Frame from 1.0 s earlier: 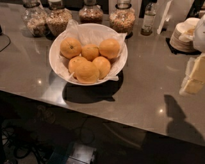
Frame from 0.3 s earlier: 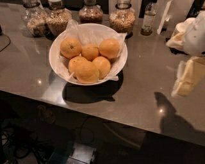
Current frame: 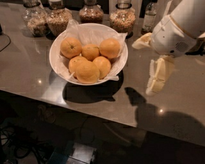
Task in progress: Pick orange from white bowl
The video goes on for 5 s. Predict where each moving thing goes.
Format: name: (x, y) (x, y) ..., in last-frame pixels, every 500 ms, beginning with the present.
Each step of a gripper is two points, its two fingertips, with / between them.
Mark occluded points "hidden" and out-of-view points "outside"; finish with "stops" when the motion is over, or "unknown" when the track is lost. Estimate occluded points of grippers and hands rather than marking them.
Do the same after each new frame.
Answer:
robot gripper: (132, 46)/(148, 94) (102, 41)/(123, 87) (90, 36)/(112, 83) (90, 34)/(105, 82) (86, 36)/(95, 80) (80, 42)/(85, 79) (80, 48)/(81, 79) (88, 48)/(88, 85) (91, 53)/(89, 84) (89, 57)/(88, 78) (87, 59)/(86, 76)

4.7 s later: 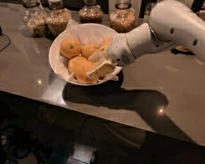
orange: (87, 72) (85, 73) (84, 73) (84, 73) (84, 73) (84, 73) (83, 73) (83, 73) (83, 73) (83, 72) (83, 70)
robot gripper: (88, 59)/(87, 75) (87, 59)/(86, 76) (85, 60)/(84, 76) (84, 58)/(84, 86) (84, 58)/(83, 84) (83, 59)/(82, 82) (83, 60)/(81, 79) (83, 61)/(81, 80) (84, 61)/(81, 80) (83, 61)/(81, 80) (82, 59)/(81, 78)

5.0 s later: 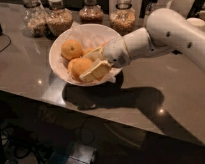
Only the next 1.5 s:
orange: (83, 70) (93, 69) (102, 68) (108, 67)
robot gripper: (82, 59)/(81, 78) (91, 53)/(91, 82) (100, 48)/(100, 85) (106, 44)/(107, 88)

